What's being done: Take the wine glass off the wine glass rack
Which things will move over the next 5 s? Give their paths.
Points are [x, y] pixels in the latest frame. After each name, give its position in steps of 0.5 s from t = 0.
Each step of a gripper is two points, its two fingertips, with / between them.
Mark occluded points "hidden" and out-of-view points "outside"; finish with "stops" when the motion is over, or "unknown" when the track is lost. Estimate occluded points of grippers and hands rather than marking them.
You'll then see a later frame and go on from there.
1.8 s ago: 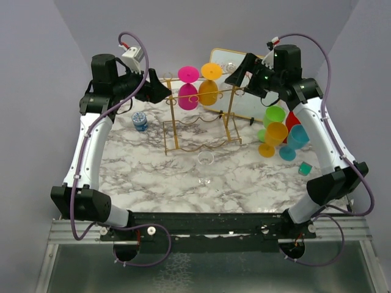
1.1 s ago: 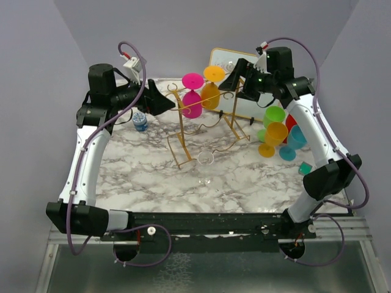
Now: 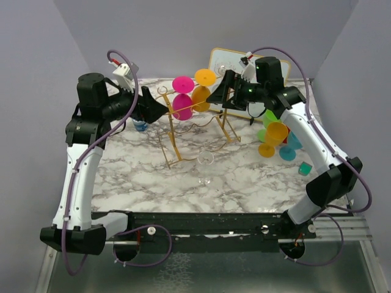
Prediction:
gold wire wine glass rack: [199, 118] [192, 115] [188, 115] [189, 116] [188, 116] [186, 118] stops
pink wine glass: [183, 99] [175, 94] [172, 95] [173, 98] [172, 98] [169, 100] stops
orange wine glass: [203, 91] [194, 87] [192, 89] [194, 91] [192, 90] [187, 89] stops
clear wine glass: [219, 83] [211, 79] [209, 81] [210, 84] [208, 82] [202, 80] [198, 80] stops
robot's left gripper: [154, 102]/[169, 108] [146, 104]/[163, 111] [142, 107]/[160, 113] [137, 93]/[158, 101] [147, 91]/[165, 99] [149, 103]/[165, 112] [146, 107]/[164, 116] [136, 87]/[158, 96] [150, 75]/[167, 83] [156, 83]/[166, 87] [161, 88]/[164, 89]
robot's right gripper: [207, 101]/[221, 106] [195, 100]/[210, 104] [195, 107]/[211, 110] [208, 96]/[224, 102] [207, 86]/[223, 92] [200, 91]/[215, 95] [194, 89]/[209, 92] [207, 90]/[223, 94] [218, 100]/[234, 103] [225, 110]/[241, 113] [225, 110]/[241, 113]

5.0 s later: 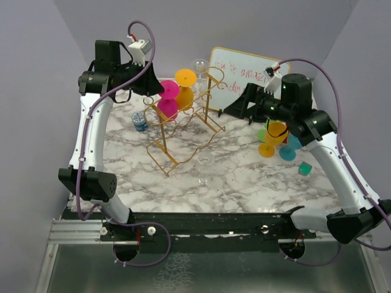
pink wine glass: [168, 101] [163, 87] [158, 83] [151, 73] [149, 61] [173, 65] [216, 86] [238, 112] [239, 130] [241, 135] [240, 139]
robot's left gripper: [161, 88]/[164, 89] [162, 86]/[162, 86] [157, 81]/[157, 81] [151, 73]/[151, 73] [147, 62]/[147, 62] [173, 76]/[173, 76] [204, 96]/[204, 96] [236, 132]/[236, 132] [228, 145]/[228, 145] [229, 150]/[229, 150] [227, 156]/[227, 156]
robot's right gripper: [225, 110]/[241, 113] [224, 112]/[240, 115] [224, 113]/[240, 116] [224, 114]/[240, 117] [222, 116]/[236, 117] [232, 109]/[246, 108] [268, 89]/[276, 97] [265, 97]/[271, 100] [261, 107]/[260, 106] [254, 125]/[250, 121] [254, 129]/[249, 125]

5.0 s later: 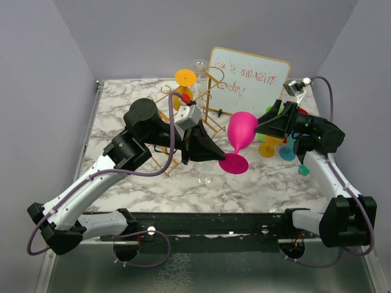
pink wine glass: [240, 139] [238, 139] [242, 139] [247, 136] [247, 132] [246, 128] [247, 128] [254, 120] [252, 130] [250, 127] [245, 125]
robot's left gripper: [227, 156]/[227, 156] [218, 154]/[218, 154] [215, 148]/[215, 148] [212, 141]/[212, 141] [212, 132]/[213, 147] [209, 127]/[212, 147] [203, 116]/[211, 136] [195, 109]/[207, 127] [191, 107]/[205, 125] [184, 104]/[200, 124] [181, 105]/[197, 125]
robot's right gripper: [254, 128]/[248, 125] [254, 129]/[250, 127] [255, 134]/[251, 131] [254, 132]/[254, 132] [252, 134]/[252, 134] [251, 128]/[251, 128] [250, 126]/[250, 125] [253, 118]/[253, 118] [243, 127]/[243, 127] [242, 126]/[242, 126] [234, 126]/[234, 126]

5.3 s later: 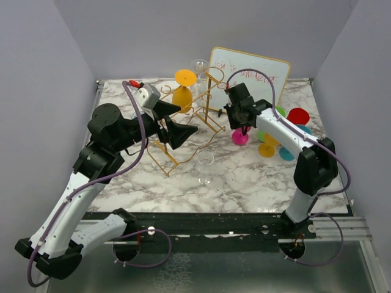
orange wine glass: [184, 92] [184, 92] [184, 92] [184, 92] [184, 92] [184, 92] [184, 92] [184, 92] [183, 93] [181, 79] [180, 75]
robot's left gripper: [182, 108]/[198, 127] [181, 108]/[197, 127] [182, 108]/[198, 126] [171, 80]/[194, 95] [156, 67]/[176, 70] [161, 68]/[176, 69] [171, 74]/[181, 74] [177, 77]/[183, 77] [179, 78]/[183, 78] [181, 78]/[182, 78] [182, 75]/[182, 75]
robot's right gripper: [233, 125]/[233, 125] [229, 127]/[236, 125] [229, 118]/[240, 116] [237, 114]/[249, 112] [238, 123]/[250, 121] [238, 130]/[249, 129] [239, 134]/[250, 133] [241, 136]/[252, 136] [240, 138]/[252, 138] stops

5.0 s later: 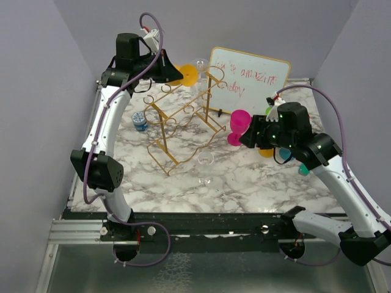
orange wine glass: [180, 75] [176, 71] [172, 67] [190, 72] [207, 79] [225, 93] [230, 106] [234, 113] [239, 117] stops
robot's left gripper: [182, 75]/[182, 75] [176, 67]/[176, 67] [174, 68]/[174, 68] [171, 66]/[171, 66] [195, 85]/[195, 85] [222, 111]/[222, 111] [223, 122]/[223, 122] [227, 122]/[227, 122] [234, 126]/[234, 126] [237, 126]/[237, 126] [240, 122]/[241, 124]
robot's right gripper: [240, 139]/[252, 139] [240, 139]/[252, 139] [239, 139]/[251, 139] [238, 139]/[250, 139] [250, 126]/[263, 128] [254, 102]/[266, 103] [269, 96]/[276, 99] [261, 120]/[262, 112] [254, 123]/[254, 119] [253, 124]/[253, 124] [253, 125]/[253, 125]

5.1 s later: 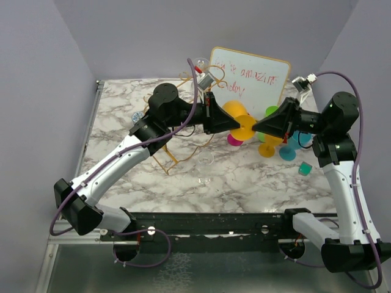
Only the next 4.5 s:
orange wine glass: [238, 120] [236, 125] [232, 132] [233, 139] [237, 143] [240, 144] [241, 146] [240, 139] [245, 138] [261, 151]
robot's left gripper: [241, 124]/[241, 124] [235, 133]/[235, 133] [223, 149]/[223, 149] [221, 160]/[221, 160] [219, 164]/[219, 164] [216, 169]/[216, 169] [210, 167]/[210, 167] [216, 142]/[207, 170] [206, 113]/[211, 142] [197, 96]/[210, 117]
robot's right gripper: [253, 126]/[253, 126] [253, 124]/[252, 119] [251, 111]/[254, 111] [252, 113]/[250, 114] [250, 130]/[245, 126] [251, 142]/[246, 137] [249, 143]/[248, 142] [246, 140]/[246, 140] [246, 134]/[246, 134] [258, 143]/[258, 143]

